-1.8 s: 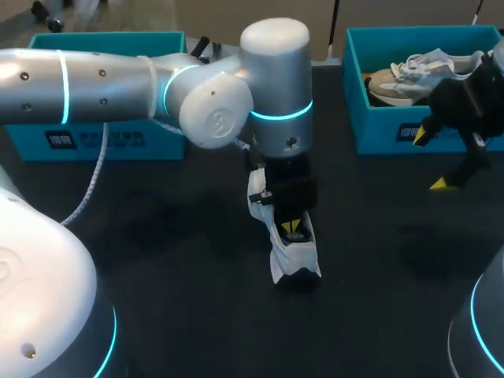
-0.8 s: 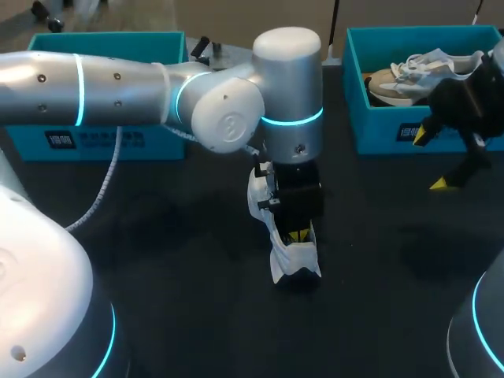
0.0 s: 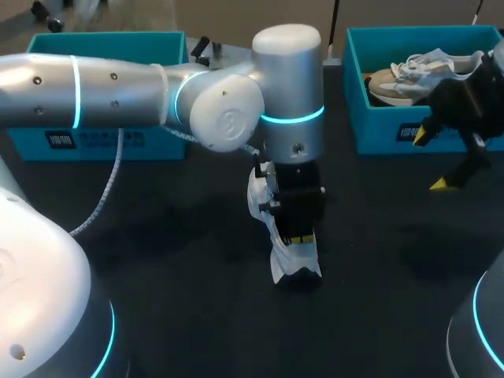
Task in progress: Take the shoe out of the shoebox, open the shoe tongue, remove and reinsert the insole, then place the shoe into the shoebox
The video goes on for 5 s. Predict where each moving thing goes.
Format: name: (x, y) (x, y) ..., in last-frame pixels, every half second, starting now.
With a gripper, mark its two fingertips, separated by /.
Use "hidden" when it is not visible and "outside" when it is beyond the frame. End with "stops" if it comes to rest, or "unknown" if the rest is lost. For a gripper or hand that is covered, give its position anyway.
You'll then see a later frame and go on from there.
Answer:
robot's left gripper: (301, 246)/(300, 246) (299, 260)/(298, 260) (297, 253)/(296, 253) (296, 242)/(295, 242) (295, 230)/(294, 230) (287, 207)/(286, 207) (297, 209)/(271, 215) (304, 205)/(263, 213) (302, 194)/(260, 200) (296, 172)/(254, 178) (288, 154)/(254, 158)

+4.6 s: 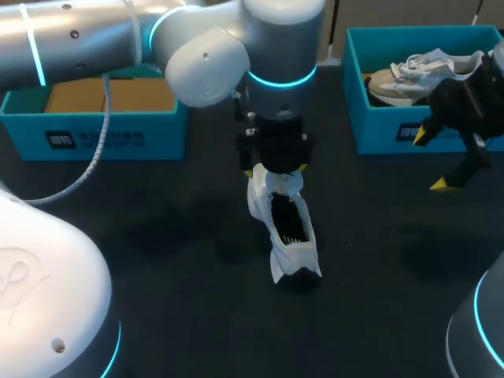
robot's left gripper: (294, 168)/(252, 173) (289, 155)/(260, 158) (288, 172)/(270, 174) (289, 187)/(272, 189) (292, 183)/(275, 185) (291, 204)/(281, 205) (286, 203)/(279, 204) (291, 206)/(276, 209) (278, 185)/(253, 201) (276, 184)/(243, 210) (265, 180)/(242, 212)

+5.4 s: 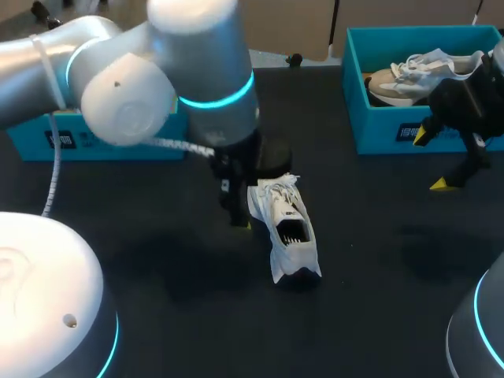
white sneaker with black trim: (284, 224) (284, 224) (284, 224) (282, 224) (278, 224) (277, 221) (276, 196) (274, 166) (270, 143) (256, 127) (204, 116)
robot's left gripper: (252, 187)/(246, 225) (278, 213)/(282, 254) (297, 232)/(305, 273) (293, 246)/(302, 285) (296, 261)/(301, 288) (297, 274)/(298, 281) (291, 253)/(291, 261) (281, 223)/(279, 231) (271, 198)/(268, 205) (242, 184)/(237, 191) (190, 163)/(185, 170)

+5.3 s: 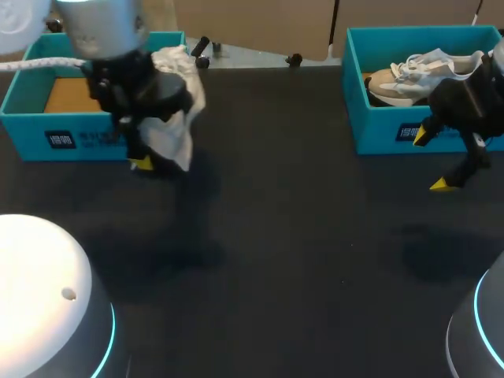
white sneaker with black trim: (167, 110) (111, 108) (63, 110) (39, 106) (39, 106) (19, 94) (14, 74) (21, 60) (32, 47) (40, 45) (46, 46)
robot's left gripper: (151, 161)/(147, 168) (96, 158)/(92, 164) (43, 162)/(38, 169) (19, 158)/(13, 164) (19, 158)/(14, 164) outside outside outside (13, 86)/(9, 91) (18, 77)/(13, 81) (15, 75)/(9, 79)

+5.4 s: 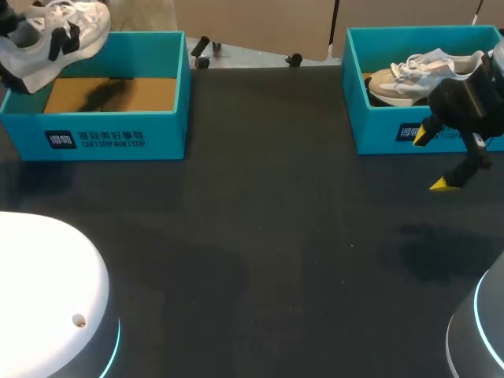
white sneaker with black trim: (50, 46) (64, 50) (61, 50) (68, 52) (71, 55) (79, 62) (87, 72) (96, 83) (100, 93) (102, 104) (103, 113)
robot's left gripper: (5, 72)/outside outside outside outside (3, 54)/outside (15, 63)/(7, 61) (26, 69)/(19, 67) (38, 80)/(31, 78) (44, 93)/(37, 91) (43, 103)/(36, 101) (45, 116)/(38, 114)

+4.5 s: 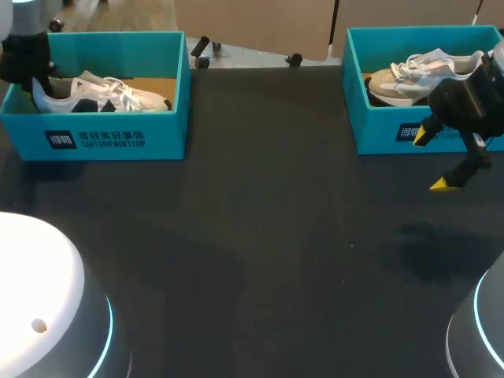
white sneaker with black trim: (102, 104) (103, 113) (103, 117) stops
robot's left gripper: (43, 103)/(36, 101) (45, 116)/(38, 114) (46, 123)/(40, 121) (50, 124)/(40, 120) (63, 119)/(32, 108) (62, 98)/(30, 89) (61, 69)/(25, 62) (66, 40)/(26, 37) (66, 38)/(27, 36) (68, 33)/(28, 35) (56, 40)/(14, 45)
robot's right gripper: (434, 189)/(419, 149) (434, 189)/(419, 149) (434, 189)/(419, 149) (434, 189)/(419, 149) (434, 189)/(419, 149) (434, 189)/(419, 149) (440, 171)/(434, 133) (450, 130)/(453, 98) (463, 92)/(473, 68) (459, 64)/(483, 51) (455, 59)/(484, 54)

